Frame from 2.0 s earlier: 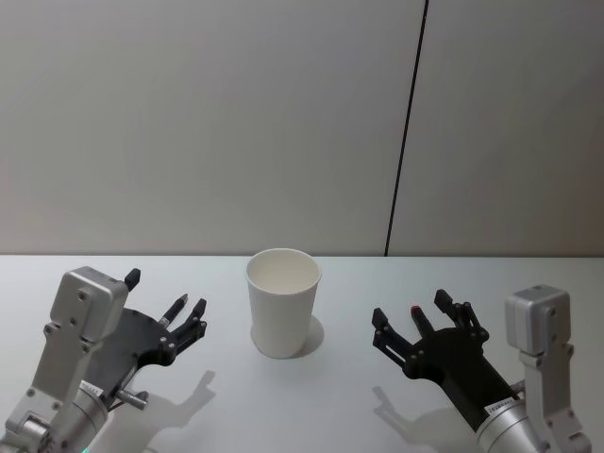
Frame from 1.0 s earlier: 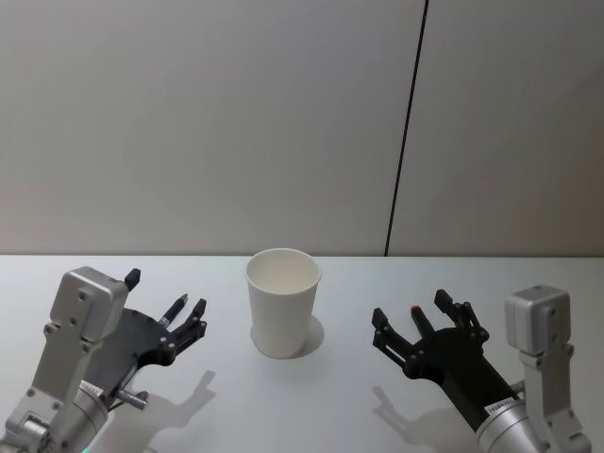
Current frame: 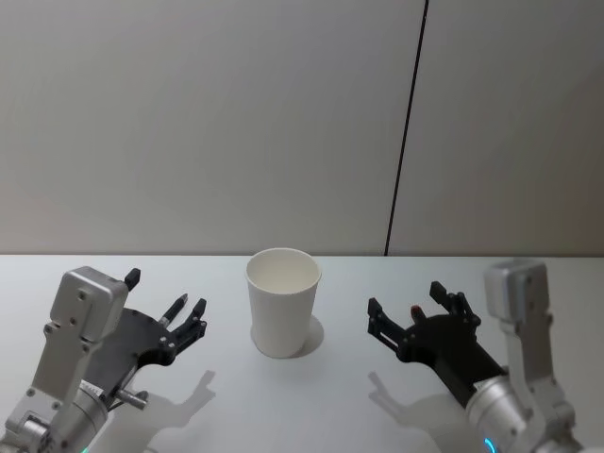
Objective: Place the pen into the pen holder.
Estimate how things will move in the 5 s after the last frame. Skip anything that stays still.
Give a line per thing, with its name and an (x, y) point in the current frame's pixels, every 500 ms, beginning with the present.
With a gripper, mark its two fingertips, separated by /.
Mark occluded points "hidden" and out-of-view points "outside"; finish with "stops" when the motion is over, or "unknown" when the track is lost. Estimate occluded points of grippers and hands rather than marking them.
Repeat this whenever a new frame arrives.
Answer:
robot's right gripper: (374, 301)/(435, 283) (390, 270)/(450, 255) (406, 272)/(464, 260) (398, 289)/(455, 280) (390, 308)/(444, 299) (389, 320)/(443, 310) (389, 325)/(443, 316) (394, 326)/(437, 318) (397, 327)/(435, 320) (400, 327)/(433, 321) (403, 326)/(430, 321)

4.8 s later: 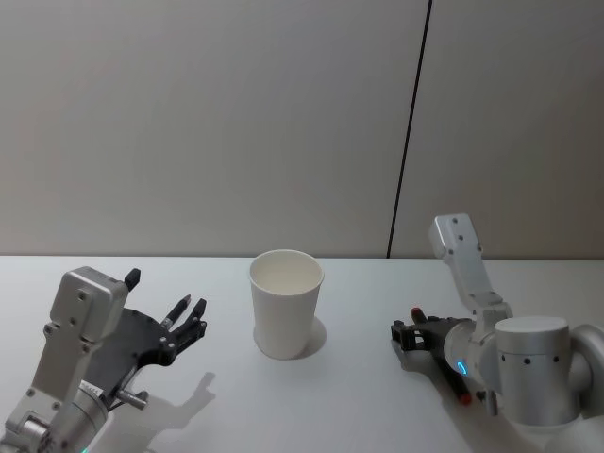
black marker with red ends: (441, 355) (440, 355) (438, 355) (437, 355) (423, 339) (413, 282) (406, 229) (390, 200) (348, 196) (301, 187) (281, 193)
robot's right gripper: (401, 327)/(431, 321) (404, 326)/(429, 322) (407, 326)/(426, 322) (410, 326)/(424, 323) (402, 306)/(413, 304) (391, 244)/(403, 242) (391, 180)/(404, 179) (380, 155)/(393, 154) (332, 150)/(345, 147) (276, 136)/(289, 132) (256, 147)/(269, 143)

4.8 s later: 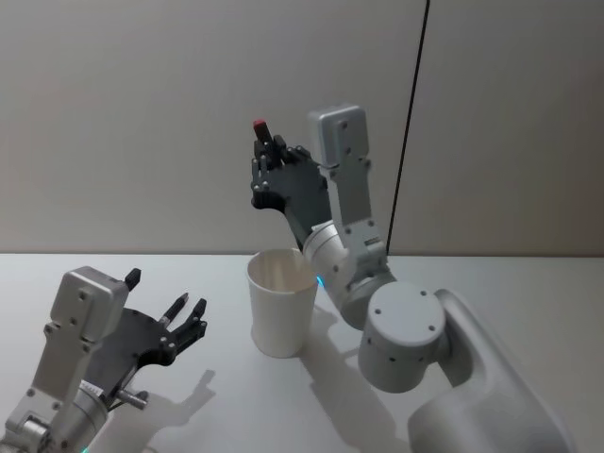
black marker with red ends: (282, 189) (278, 200) (274, 212) (271, 229) (268, 254) (266, 279) stops
robot's right gripper: (261, 142)/(275, 138) (249, 155)/(262, 150) (248, 169)/(261, 164) (245, 178)/(267, 170) (231, 186)/(281, 166) (254, 171)/(314, 148) (312, 148)/(372, 125) (321, 171)/(381, 149) (342, 218)/(402, 198) (361, 264)/(422, 244) (378, 305)/(439, 286)

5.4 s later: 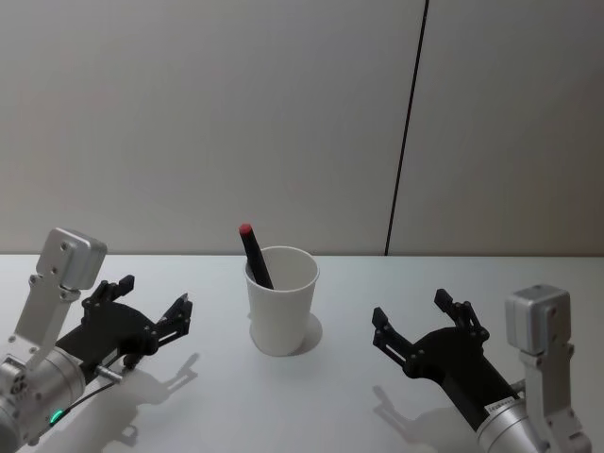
robot's left gripper: (131, 277)/(187, 304) (120, 296)/(173, 321) (116, 312)/(168, 334) (111, 322)/(163, 342) (112, 326)/(162, 346) (116, 328)/(159, 345) (118, 329)/(157, 345) (120, 331)/(155, 344) (123, 332)/(152, 343) (125, 333)/(149, 343) (127, 335)/(146, 342)

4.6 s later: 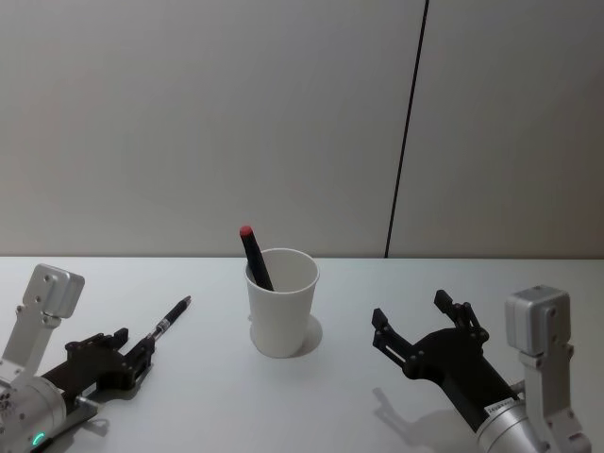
black pen with silver tip: (155, 334) (152, 334) (148, 334) (145, 326) (141, 313) (138, 292) (151, 230) (194, 176) (245, 154) (269, 156) (275, 160)
robot's left gripper: (126, 334)/(149, 343) (128, 335)/(146, 342) (130, 336)/(143, 341) (131, 337)/(141, 341) (129, 334)/(139, 338) (120, 295)/(131, 300) (129, 231)/(141, 237) (170, 173)/(182, 181) (224, 159)/(235, 169) (243, 163)/(254, 174) (246, 168)/(256, 179)
robot's right gripper: (379, 311)/(441, 291) (379, 311)/(441, 291) (379, 311)/(441, 291) (379, 311)/(441, 291) (379, 311)/(441, 291) (379, 311)/(441, 291) (379, 311)/(441, 291) (365, 310)/(425, 290) (333, 288)/(388, 269) (301, 245)/(349, 229) (317, 210)/(359, 205)

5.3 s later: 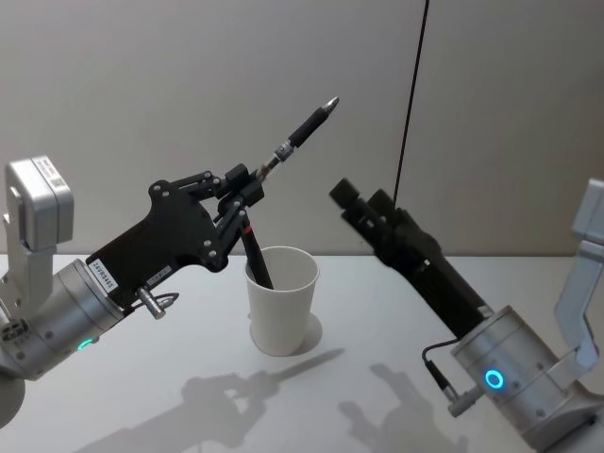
black pen with silver tip: (275, 160) (280, 163) (285, 165) (284, 167) (281, 169) (279, 169) (278, 169) (279, 171) (279, 171) (279, 171) (291, 163)
robot's left gripper: (246, 168)/(256, 179) (249, 168)/(260, 180) (256, 172)/(266, 184) (254, 174)/(264, 186) (251, 175)/(261, 187) (249, 175)/(260, 187) (249, 175)/(259, 187) (249, 175)/(259, 187) (249, 175)/(259, 187) (242, 162)/(273, 197) (231, 152)/(282, 210)
robot's right gripper: (344, 182)/(381, 190) (372, 138)/(395, 166) (355, 105)/(369, 145) (324, 102)/(343, 141) (286, 112)/(312, 148) (268, 116)/(295, 147) (270, 124)/(284, 139) (275, 131)/(280, 137) (275, 132)/(280, 137) (275, 132)/(280, 137) (288, 123)/(294, 129)

